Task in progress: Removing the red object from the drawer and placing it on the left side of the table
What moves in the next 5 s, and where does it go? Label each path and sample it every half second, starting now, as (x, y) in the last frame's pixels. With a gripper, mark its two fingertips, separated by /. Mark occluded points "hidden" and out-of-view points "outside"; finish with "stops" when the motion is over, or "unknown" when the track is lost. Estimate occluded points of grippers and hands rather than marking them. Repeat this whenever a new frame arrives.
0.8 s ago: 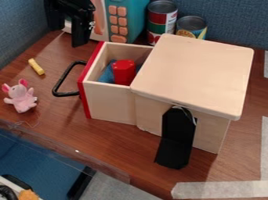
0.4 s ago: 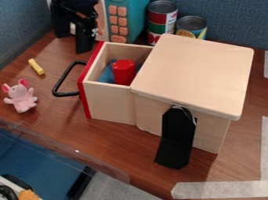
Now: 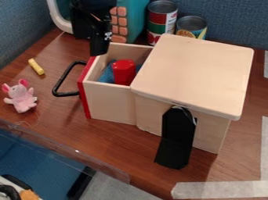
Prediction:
red hexagonal block: (124, 73) (124, 73) (124, 73) (124, 73) (124, 73) (124, 73) (124, 74) (122, 73) (113, 60) (93, 41) (67, 24)
black robot gripper: (99, 54)/(81, 38) (110, 65)/(96, 47) (118, 67)/(105, 48) (124, 67)/(113, 49) (125, 70)/(115, 53) (127, 73)/(116, 57) (128, 78)/(118, 63) (127, 79)/(118, 66) (118, 66)/(108, 53) (97, 47)/(87, 35) (74, 29)/(63, 18)

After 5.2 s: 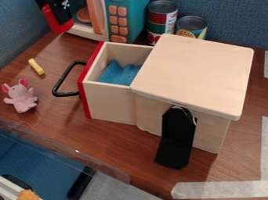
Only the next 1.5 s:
red hexagonal block: (57, 18) (68, 31) (79, 43) (83, 50)
black robot gripper: (65, 22)/(54, 11) (75, 35)/(62, 25) (85, 46)/(73, 36) (90, 55)/(76, 44)

